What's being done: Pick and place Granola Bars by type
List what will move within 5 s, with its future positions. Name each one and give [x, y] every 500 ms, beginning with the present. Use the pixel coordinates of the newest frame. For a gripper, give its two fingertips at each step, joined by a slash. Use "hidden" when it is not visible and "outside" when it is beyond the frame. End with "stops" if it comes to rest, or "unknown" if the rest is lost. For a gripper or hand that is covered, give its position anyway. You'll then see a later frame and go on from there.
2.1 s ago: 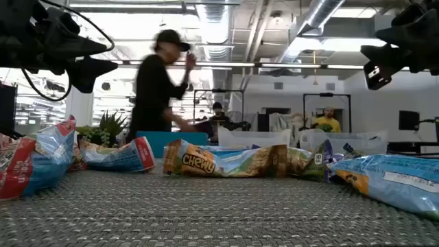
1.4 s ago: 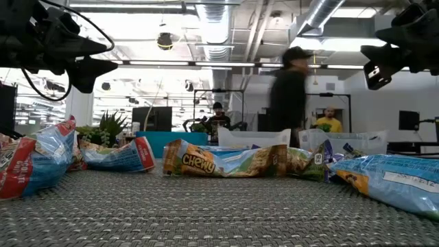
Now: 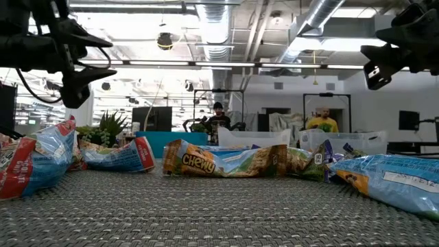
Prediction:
blue granola bar with orange ends: [224, 154] [224, 154] [224, 154] [224, 154] [232, 139] [247, 114] [262, 89] [218, 100] [180, 126] [177, 132] hidden
robot's left gripper: [117, 73]/[114, 50] [128, 55]/[127, 33] [176, 76]/[182, 63] [204, 118]/[209, 111] [193, 144]/[196, 143] [189, 160]/[191, 161] [243, 107]/[244, 107] [207, 102]/[207, 102] [160, 132]/[161, 132] [164, 133]/[165, 133] [166, 133]/[171, 134]
robot's right gripper: [376, 38]/[362, 50] [377, 38]/[362, 50] [366, 41]/[355, 53] [361, 29]/[352, 44] [347, 58]/[343, 67] [334, 58]/[331, 68] [328, 57]/[328, 68] [318, 48]/[318, 58] [317, 56]/[318, 65] stops

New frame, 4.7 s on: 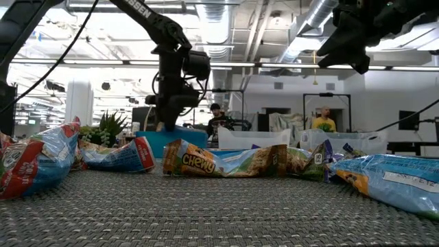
granola bar with brown ends: hidden hidden hidden hidden hidden [284, 145] [256, 71] [236, 19] [236, 12] [235, 17] [221, 27]
robot's left gripper: [167, 133]/[168, 134] [165, 133]/[172, 134] [200, 76]/[204, 73] [205, 21]/[208, 15] [205, 31]/[209, 25] [205, 32]/[209, 25] [214, 20]/[219, 14] [219, 13]/[224, 6] [216, 20]/[227, 4] [216, 17]/[227, 2] [228, 10]/outside
robot's right gripper: [317, 56]/[318, 64] [318, 55]/[319, 64] [330, 86]/[325, 90] [317, 135]/[309, 133] [303, 161]/[294, 157] [291, 149]/[290, 148] [242, 40]/[242, 40] [237, 9]/[237, 10] [237, 8]/[237, 8] [238, 13]/[238, 13] [231, 1]/[231, 1]

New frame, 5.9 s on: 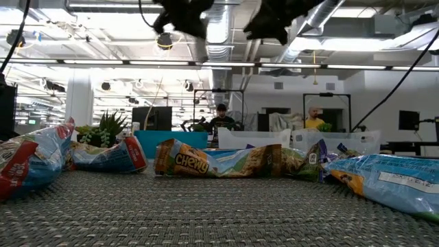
granola bar with brown ends: [198, 44] [181, 88] [182, 130] hidden hidden hidden hidden hidden hidden hidden hidden
light blue and orange granola bar: [393, 183] [393, 183] [393, 183] [393, 183] [393, 183] [393, 183] [393, 183] [393, 185] [359, 146] [273, 38] [154, 14]
robot's left gripper: [200, 43]/[202, 42] [181, 85]/[183, 85] [173, 105]/[182, 105] [191, 61]/[195, 55] [171, 43]/[172, 35] [136, 33]/[134, 28] [100, 12]/[96, 5] outside outside outside [131, 25]/outside
robot's right gripper: [245, 33]/[247, 39] [255, 48]/[259, 53] [256, 49]/[259, 54] [285, 61]/[284, 67] [353, 63]/[351, 77] [373, 80]/[384, 99] [360, 115]/[380, 126] [391, 155]/[416, 162] [385, 198]/[404, 203] [247, 77]/[248, 77] [153, 21]/[153, 21]

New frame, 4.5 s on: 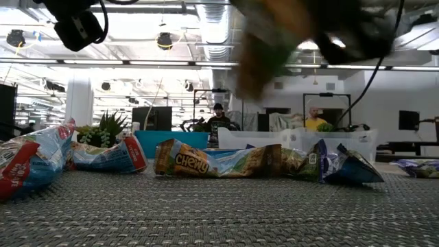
light blue and orange granola bar: [273, 38] [154, 14] [141, 4] [141, 18] [148, 59] [163, 89] [162, 123] hidden hidden hidden hidden
orange and brown Chewy granola bar: [218, 161] [218, 161] [218, 161] [218, 161] [218, 161] [218, 161] [218, 161] [219, 160] [219, 160] [220, 160] [230, 160]
red and blue granola bar: [33, 161] [33, 161] [33, 161] [33, 161] [33, 161] [33, 161] [33, 161] [34, 162] [35, 162] [36, 163] [87, 166]
robot's left gripper: outside [131, 25]/outside [149, 22]/outside [154, 18]/[155, 7] [157, 55]/[159, 52] [170, 84]/[173, 82] [175, 91]/[186, 86] [192, 55]/[195, 44] [161, 51]/[158, 37] [147, 40]/[141, 22] [131, 26]/[121, 2]
robot's right gripper: [247, 77]/[248, 77] [153, 21]/[153, 21] outside [142, 2]/[143, 4] [204, 54]/[212, 61] [241, 43]/[247, 45] [245, 41]/[250, 44] [253, 44]/[252, 52] [266, 101]/[260, 109] [237, 152]/[235, 154] [242, 170]/[241, 169]

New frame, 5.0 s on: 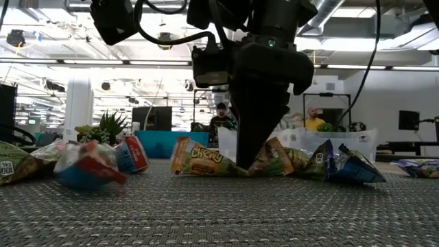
orange and brown Chewy granola bar: [230, 160] [204, 114] [206, 91] [200, 84] [191, 93] hidden hidden hidden hidden hidden hidden
purple granola bar: [423, 168] [423, 168] [423, 168] [423, 168] [423, 168] [423, 168] [423, 168] [423, 168] [423, 168] [424, 167] [400, 152]
robot's left gripper: [131, 26]/[121, 2] [157, 18]/outside [150, 24]/[156, 16] [140, 60]/[149, 53] [141, 67]/[150, 61] [147, 60]/[153, 51] outside [163, 17]/outside [166, 25]/[165, 3] [168, 29]/[169, 8] [168, 30]/[170, 9]
robot's right gripper: [242, 170]/[241, 169] [212, 119]/[212, 119] [207, 71]/[207, 71] [202, 88]/[202, 88] [196, 96]/[199, 98] [207, 76]/[212, 82] [285, 79]/[292, 86] [395, 93]/[391, 98] outside/[434, 137] outside outside/[437, 172]

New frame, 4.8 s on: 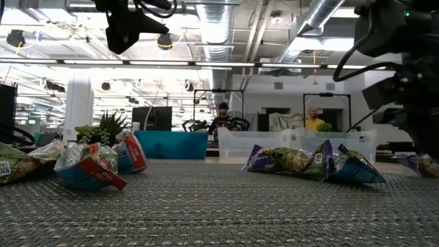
purple granola bar: [425, 166] [361, 132] [333, 111] hidden hidden hidden hidden hidden hidden hidden hidden
purple and green granola bar: [291, 161] [291, 161] [291, 161] [291, 161] [291, 161] [291, 161] [290, 161] [287, 162] [287, 163] [256, 104] [309, 96]
robot's left gripper: [168, 30]/[169, 9] [178, 12]/outside [191, 23]/[194, 6] [188, 39]/[192, 24] [189, 34]/[191, 18] [154, 36]/[151, 16] [128, 40]/[120, 18] [122, 41]/[115, 19] [123, 40]/[116, 18] [160, 13]/outside [180, 36]/[184, 20]
robot's right gripper: outside [353, 132]/[353, 132] [302, 98]/[302, 98] [330, 112]/[330, 112] [309, 101]/[315, 105] [306, 91]/[310, 97] [287, 117]/[293, 123] [280, 157]/[287, 159] [277, 158]/[278, 159] [252, 102]/[252, 102] [318, 99]/[318, 99]

